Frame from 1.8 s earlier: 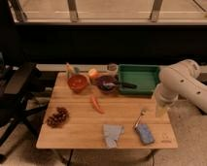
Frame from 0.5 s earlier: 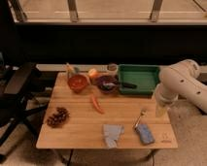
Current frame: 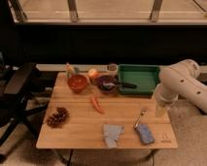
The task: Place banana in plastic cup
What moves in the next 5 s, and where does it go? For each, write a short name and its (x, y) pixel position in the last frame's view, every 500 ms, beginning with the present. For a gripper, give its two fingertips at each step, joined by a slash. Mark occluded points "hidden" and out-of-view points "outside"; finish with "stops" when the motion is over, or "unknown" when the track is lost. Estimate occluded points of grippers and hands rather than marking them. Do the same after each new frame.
robot's right gripper: (158, 117)/(153, 98) (158, 117)/(153, 98) (156, 115)/(152, 96) (135, 101)/(134, 84) (131, 99)/(131, 82) (128, 94)/(129, 77) (116, 76)/(120, 60) (108, 70)/(113, 55) (107, 70)/(111, 56) (94, 71)/(96, 56) (88, 72)/(90, 57)

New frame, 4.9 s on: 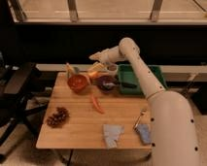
robot's right gripper: (90, 71)/(91, 57) (87, 72)/(88, 57) (87, 71)/(87, 55) (85, 67)/(85, 51) (80, 65)/(81, 50) (78, 65)/(79, 50) (76, 66)/(77, 51) (72, 69)/(70, 54) (72, 71)/(70, 57) (70, 71)/(71, 56) (68, 70)/(72, 56)

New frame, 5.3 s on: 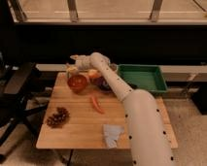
small yellow banana: (70, 69) (70, 69) (70, 69) (70, 69) (70, 69) (70, 69) (70, 69) (71, 68) (72, 65) (73, 60) (71, 59)
clear plastic cup: (71, 73) (71, 73) (71, 73) (71, 73) (71, 73) (71, 73) (72, 73) (72, 72) (73, 69) (74, 65) (72, 63)
robot's right gripper: (69, 70)/(73, 56) (67, 70)/(71, 56) (67, 69)/(72, 55) (67, 69)/(72, 55) (68, 69)/(73, 56) (66, 69)/(71, 56) (66, 68)/(68, 60) (68, 64)/(68, 63) (70, 60)/(70, 59) (71, 56)/(71, 55) (74, 51)/(75, 50)

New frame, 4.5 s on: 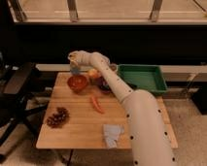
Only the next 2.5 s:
small yellow banana: (73, 60) (71, 59) (69, 57) (67, 56) (66, 60) (68, 63)
clear plastic cup: (74, 65) (72, 63) (71, 62) (69, 60) (67, 64) (70, 67)
robot's right gripper: (71, 56)/(71, 55) (74, 51)/(75, 50) (74, 51)/(74, 50) (65, 52)/(65, 51) (63, 55)/(64, 54) (66, 59)/(67, 58)

